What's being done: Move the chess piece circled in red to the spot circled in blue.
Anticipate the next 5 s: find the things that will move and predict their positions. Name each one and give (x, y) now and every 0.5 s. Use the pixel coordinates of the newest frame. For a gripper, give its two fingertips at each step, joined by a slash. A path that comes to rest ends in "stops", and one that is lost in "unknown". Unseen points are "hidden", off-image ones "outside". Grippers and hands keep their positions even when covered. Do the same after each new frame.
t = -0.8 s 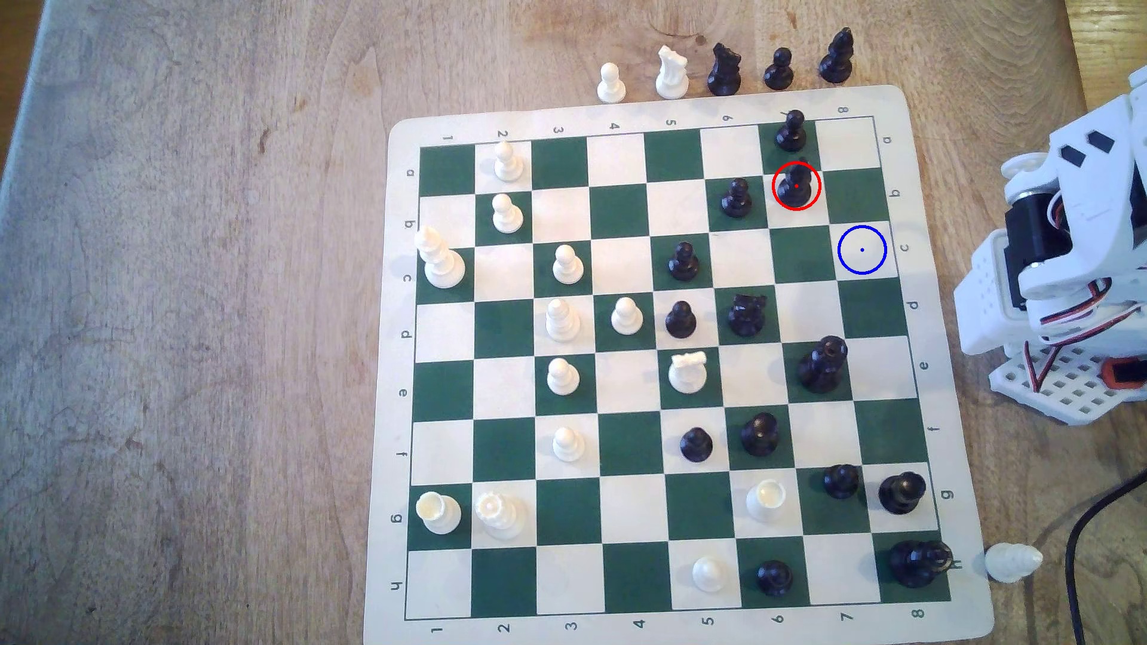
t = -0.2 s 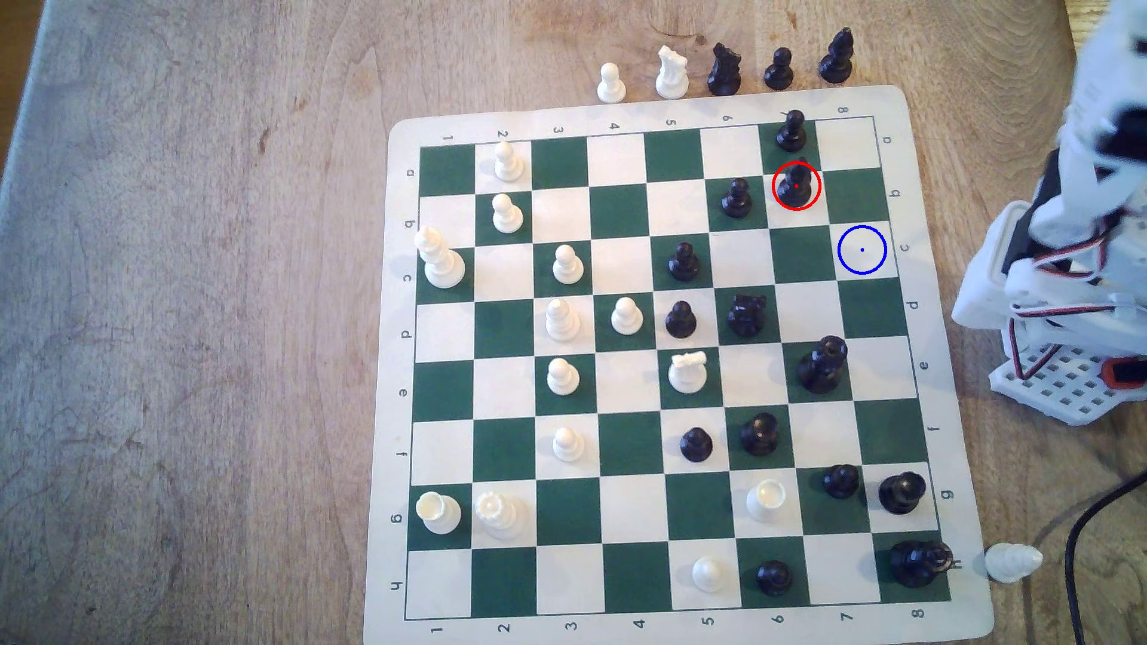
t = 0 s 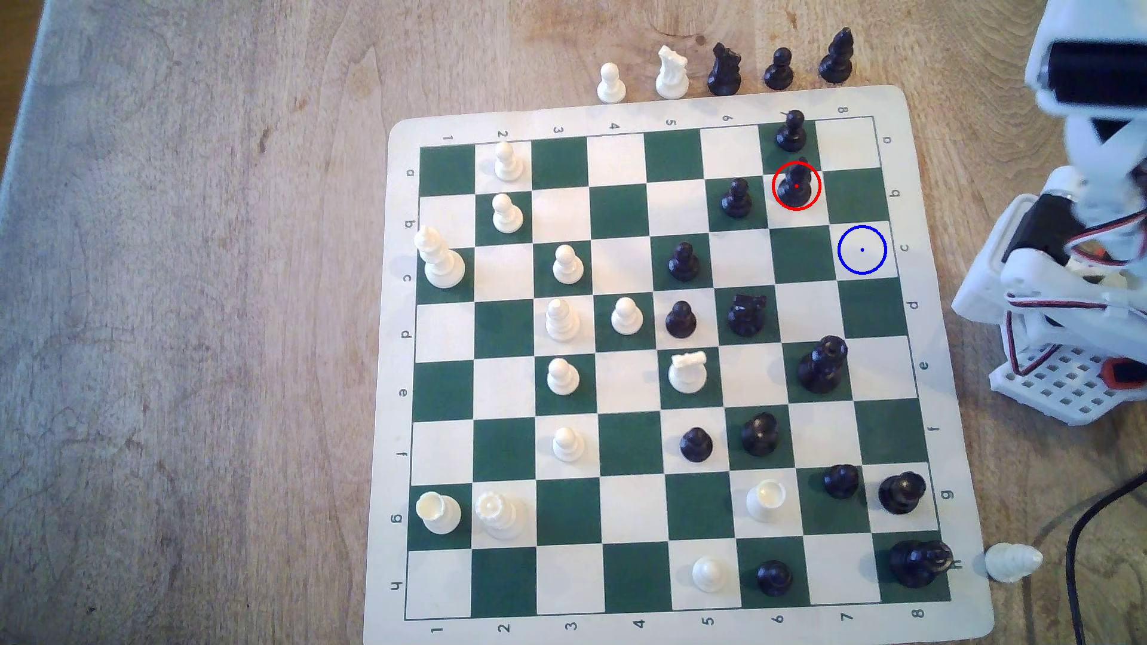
black chess bishop: (794, 186) (794, 186) (794, 186) (794, 186) (794, 186) (794, 186) (794, 186) (794, 186) (800, 187) (824, 199) (848, 211)
gripper: outside outside (819, 142)/(819, 141) (825, 163)/(842, 144) (818, 178)/(835, 157) (810, 188)/(826, 170) (800, 185)/(815, 168) (785, 176)/(800, 158) (783, 179)/(790, 170) (775, 159)/(782, 150) (835, 210)/(841, 201)

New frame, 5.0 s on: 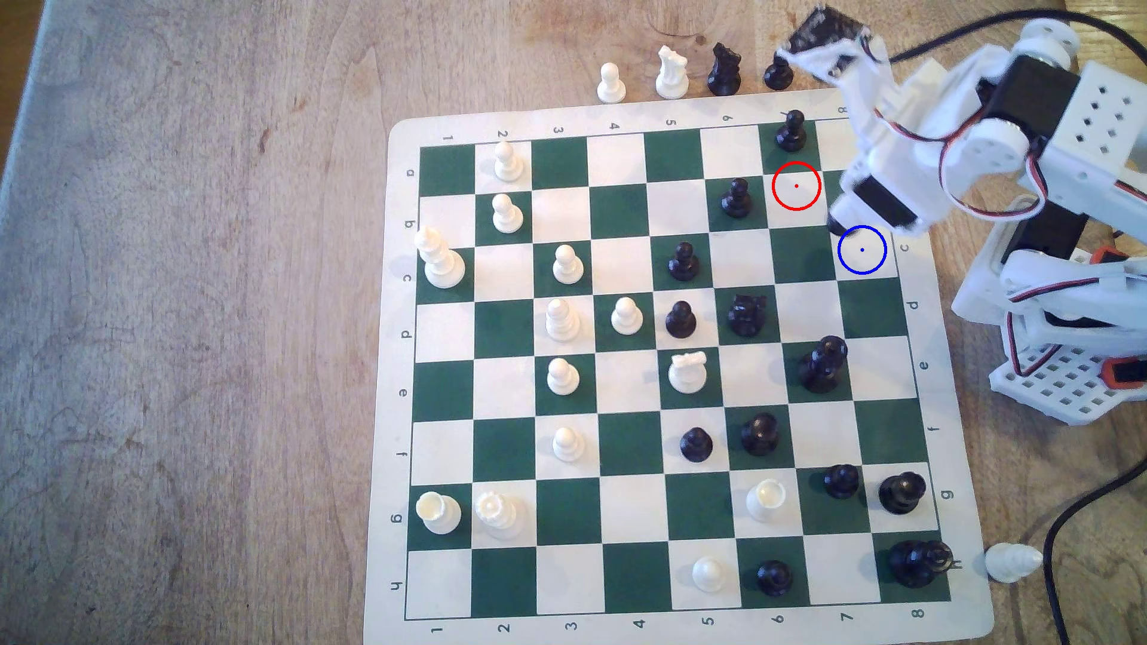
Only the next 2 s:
black chess bishop: (848, 211) (853, 222) (859, 233) (864, 242) (865, 242)
gripper: (835, 210)/(841, 201) (860, 241)/(865, 231) (854, 234)/(859, 225) (864, 241)/(869, 231) (866, 242)/(871, 232)

